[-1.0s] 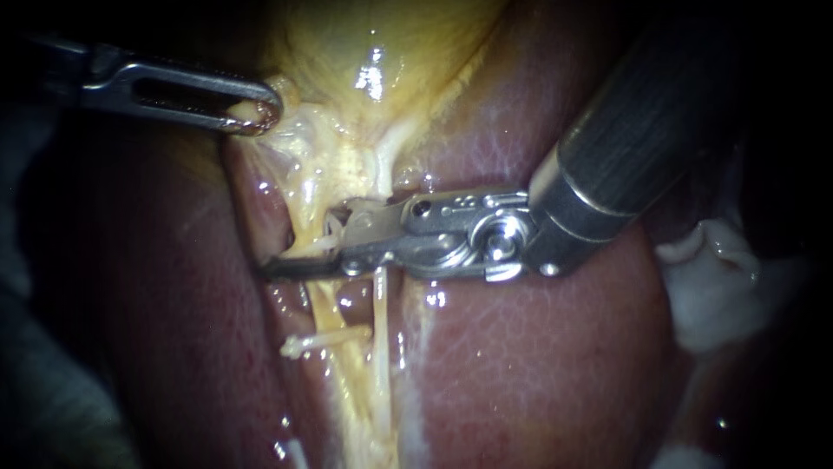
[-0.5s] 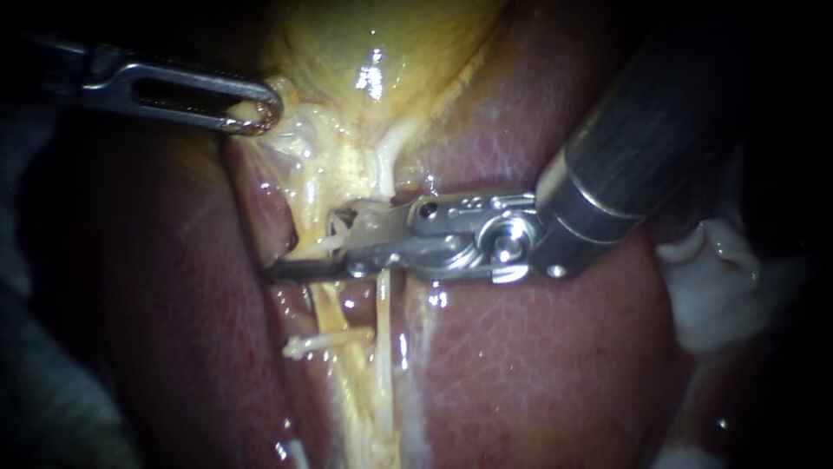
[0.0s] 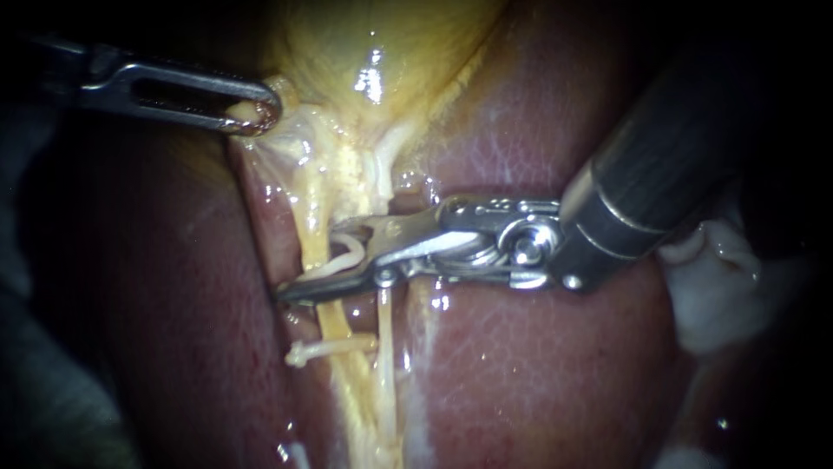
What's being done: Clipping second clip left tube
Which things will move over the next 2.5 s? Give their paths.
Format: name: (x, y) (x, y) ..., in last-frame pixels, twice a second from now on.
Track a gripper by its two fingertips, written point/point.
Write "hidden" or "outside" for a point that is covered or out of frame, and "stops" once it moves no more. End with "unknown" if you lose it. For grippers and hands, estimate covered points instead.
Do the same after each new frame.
open white surgical clip: (329, 263) (359, 269) (357, 291) (328, 310) (316, 323) (324, 345)
closed white surgical clip: (331, 349) (332, 349) (332, 351) (332, 357) (328, 361) (329, 379)
right gripper: (279, 296)/(305, 245) (308, 310)/(327, 249) (308, 333)/(320, 274) (282, 347)/(285, 301) (275, 358)/(268, 314) (279, 384)/(273, 339)

